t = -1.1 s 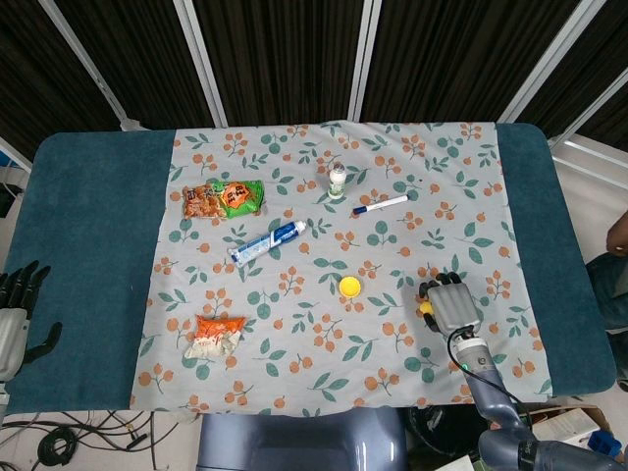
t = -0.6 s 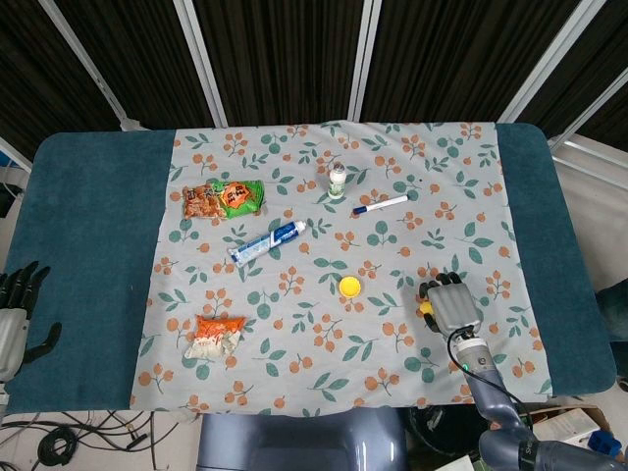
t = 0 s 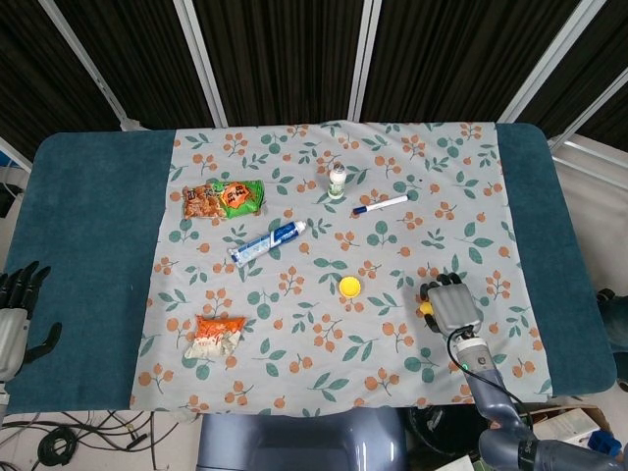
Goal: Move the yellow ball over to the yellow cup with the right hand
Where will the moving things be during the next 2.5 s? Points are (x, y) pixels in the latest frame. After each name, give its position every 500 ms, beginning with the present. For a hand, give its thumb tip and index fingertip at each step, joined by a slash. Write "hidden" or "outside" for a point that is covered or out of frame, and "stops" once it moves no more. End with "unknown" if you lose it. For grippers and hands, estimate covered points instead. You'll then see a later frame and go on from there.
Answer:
yellow ball: (427, 308) (422, 303) (391, 289) (358, 286) (351, 286) (350, 287)
right robot hand: (427, 315)/(424, 298) (421, 310)/(418, 294) (392, 296)/(387, 281) (361, 295)/(354, 278) (354, 294)/(347, 276) (353, 297)/(339, 265)

